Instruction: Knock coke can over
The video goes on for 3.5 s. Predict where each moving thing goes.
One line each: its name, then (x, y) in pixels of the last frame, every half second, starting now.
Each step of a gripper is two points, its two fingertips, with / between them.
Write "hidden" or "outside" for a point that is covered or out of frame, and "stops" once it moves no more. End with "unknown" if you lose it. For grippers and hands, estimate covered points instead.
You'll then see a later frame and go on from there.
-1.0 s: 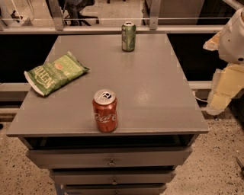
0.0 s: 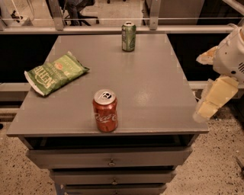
red coke can: (105, 110) (105, 110) (105, 110) (105, 110) (104, 107) (101, 99) (98, 86) (97, 84)
robot gripper: (197, 119)/(197, 59) (164, 126)/(171, 69) (130, 133)/(145, 78) (109, 138)/(127, 85) (96, 129)/(117, 80) (90, 109)/(115, 66) (88, 82)/(116, 47) (98, 78)/(127, 46)

